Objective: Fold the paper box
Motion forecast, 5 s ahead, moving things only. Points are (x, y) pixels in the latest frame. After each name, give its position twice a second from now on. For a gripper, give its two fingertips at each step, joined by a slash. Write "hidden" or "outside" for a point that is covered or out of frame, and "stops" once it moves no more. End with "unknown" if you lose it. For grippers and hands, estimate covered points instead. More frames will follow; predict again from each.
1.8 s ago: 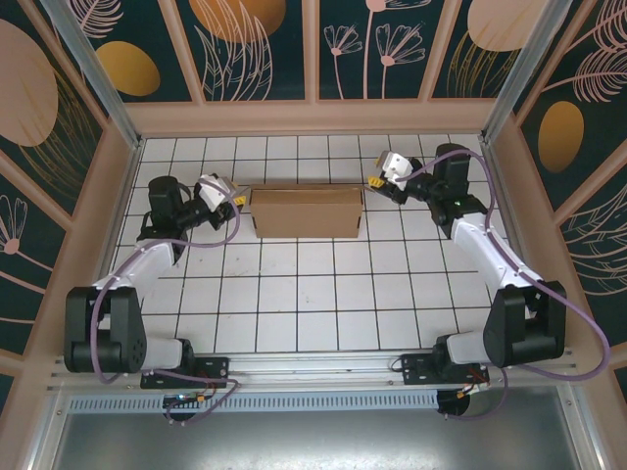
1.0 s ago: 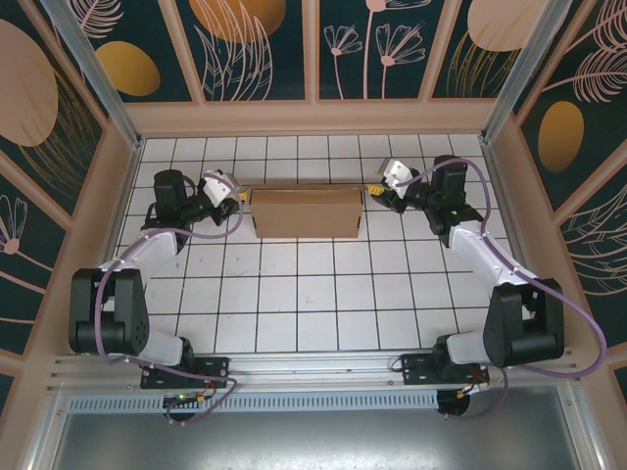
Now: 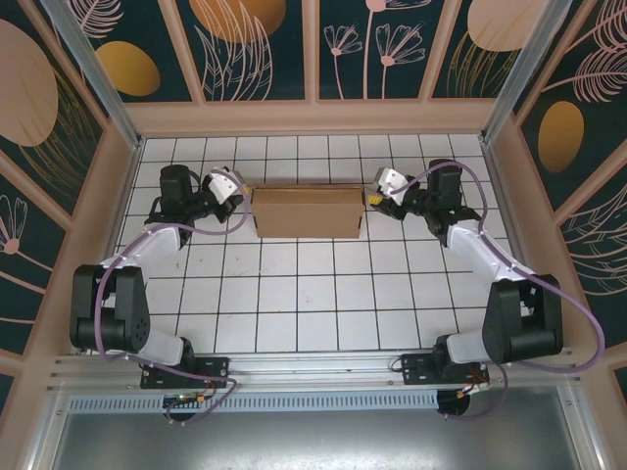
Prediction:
robot's right gripper: (369, 196)/(375, 183) (366, 194)/(369, 188) (365, 193)/(367, 188) (366, 189)/(366, 189) (358, 189)/(358, 189) (361, 183)/(361, 183) (359, 180)/(359, 180) (358, 183)/(359, 183) (356, 183)/(356, 183) stops

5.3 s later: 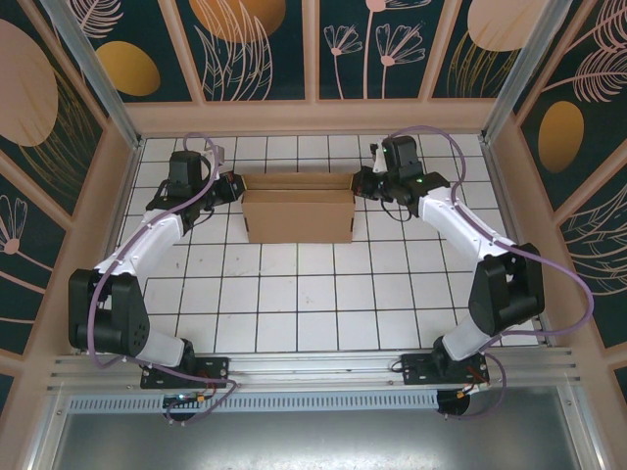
brown cardboard box: (299, 208) (299, 209) (299, 216) (298, 219) stops
robot's left gripper: (243, 183)/(243, 183) (242, 183)/(243, 183) (241, 194)/(242, 194) (240, 200)/(241, 200) (240, 200)/(240, 199) (241, 199)/(241, 199) (240, 204)/(240, 204) stops
robot's right gripper: (353, 185)/(353, 185) (353, 187)/(353, 187) (355, 201)/(355, 201) (354, 200)/(354, 200) (355, 200)/(355, 200) (355, 200)/(355, 200) (355, 200)/(356, 200) (355, 206)/(355, 206) (347, 206)/(364, 202) (361, 199)/(375, 197) (382, 171)/(401, 180)

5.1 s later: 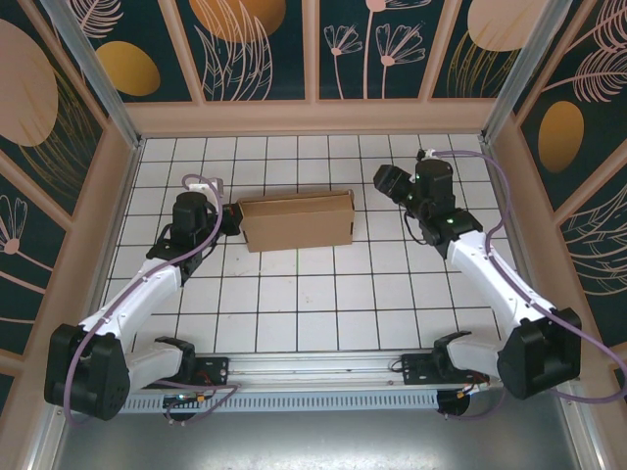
robot's left gripper: (237, 208)/(238, 208) (237, 206)/(237, 206) (237, 206)/(237, 206) (231, 214)/(239, 212) (226, 209)/(237, 205) (235, 210)/(241, 207) (233, 212)/(242, 207) (220, 205)/(234, 198) (226, 209)/(238, 202) stops
robot's right gripper: (382, 172)/(400, 182) (357, 171)/(371, 179) (343, 181)/(352, 185) (344, 198)/(349, 199) (344, 198)/(350, 200) (344, 201)/(350, 202) (343, 203)/(354, 205) (344, 204)/(356, 206) (344, 204)/(356, 206) (344, 205)/(359, 208) (351, 193)/(367, 198)

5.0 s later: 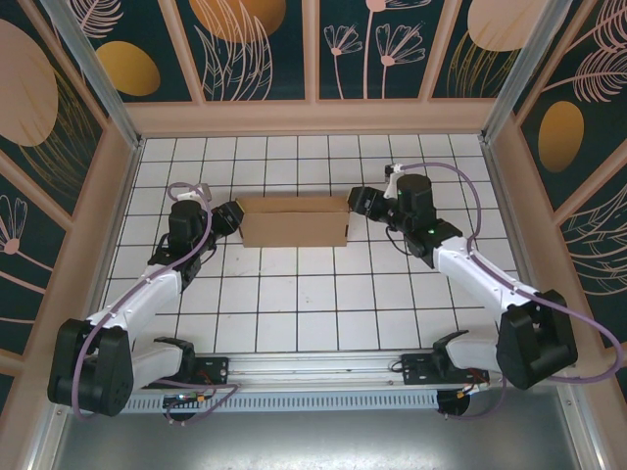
brown cardboard box: (294, 221) (294, 220) (294, 220) (298, 207) (303, 194) (308, 181) (309, 213) (308, 228) (309, 218) (308, 214) (307, 210)
robot's left gripper: (229, 211)/(238, 206) (230, 211)/(239, 206) (230, 210)/(239, 206) (237, 207)/(239, 206) (249, 192)/(251, 190) (252, 173)/(254, 172) (248, 221)/(259, 216) (250, 221)/(263, 216) (256, 219)/(264, 216) (248, 214)/(269, 206) (187, 180)/(224, 176)
robot's right gripper: (351, 194)/(367, 198) (350, 203)/(361, 206) (348, 197)/(363, 200) (344, 203)/(349, 205) (355, 182)/(360, 183) (359, 174)/(363, 174) (353, 219)/(367, 219) (354, 219)/(369, 222) (350, 210)/(358, 212) (346, 204)/(366, 209) (382, 174)/(416, 178)

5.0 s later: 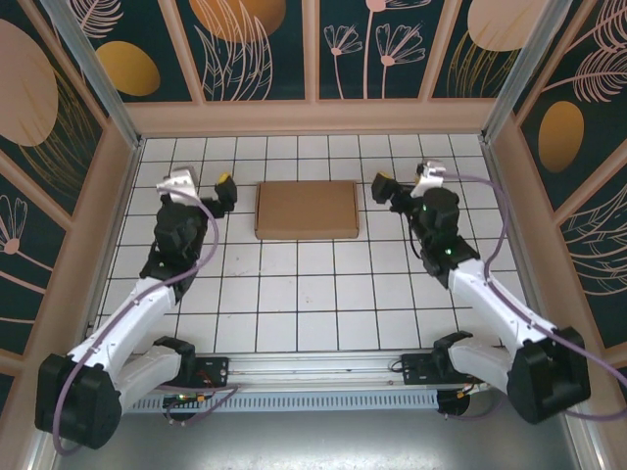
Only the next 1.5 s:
robot's left gripper: (187, 179)/(225, 174) (161, 232)/(196, 223) (167, 214)/(202, 208) (168, 213)/(203, 209)
robot's right gripper: (381, 173)/(415, 177) (430, 221)/(465, 229) (430, 205)/(463, 211) (426, 207)/(460, 212)

